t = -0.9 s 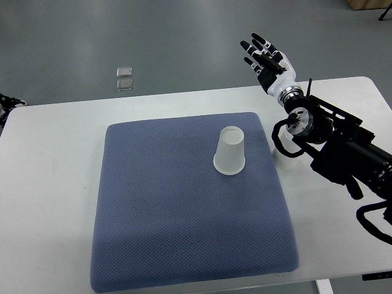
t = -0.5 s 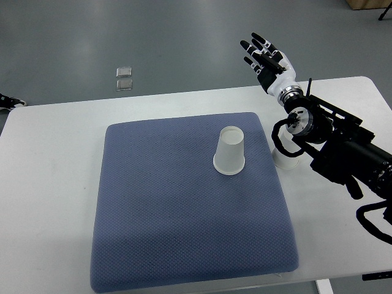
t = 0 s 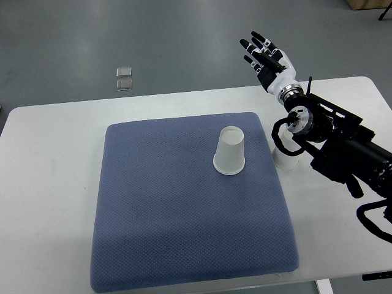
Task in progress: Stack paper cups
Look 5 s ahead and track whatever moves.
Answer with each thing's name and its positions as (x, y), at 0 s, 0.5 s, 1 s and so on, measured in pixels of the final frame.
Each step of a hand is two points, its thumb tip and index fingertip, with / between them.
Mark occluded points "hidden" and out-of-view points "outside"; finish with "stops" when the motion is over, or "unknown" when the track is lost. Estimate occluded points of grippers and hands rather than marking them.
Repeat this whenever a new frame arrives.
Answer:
right robot hand: (254, 53)/(252, 33) (255, 46)/(254, 26) (256, 35)/(256, 15) (241, 12)/(250, 0) (249, 68)/(240, 41) (279, 118)/(257, 102) (294, 138)/(270, 127) (297, 153)/(274, 141) (300, 155)/(279, 143) (301, 160)/(281, 148) (295, 159)/(279, 150)

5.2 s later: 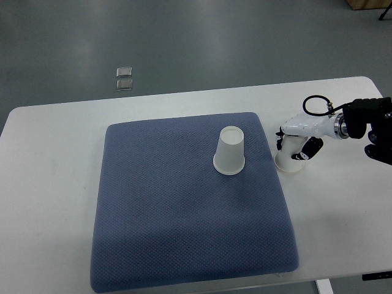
white paper cup: (292, 151) (293, 115) (265, 110) (232, 111) (230, 121) (232, 124) (232, 129) (231, 140) (230, 148) stops
right robot hand: (292, 157)/(279, 149) (294, 122)/(280, 114) (268, 115)/(252, 108) (236, 116)/(217, 109) (233, 127)/(215, 121) (236, 130)/(218, 124) (237, 134)/(218, 126) (236, 117)/(212, 105) (233, 87)/(213, 72) (230, 47)/(224, 30) (233, 24)/(236, 1)

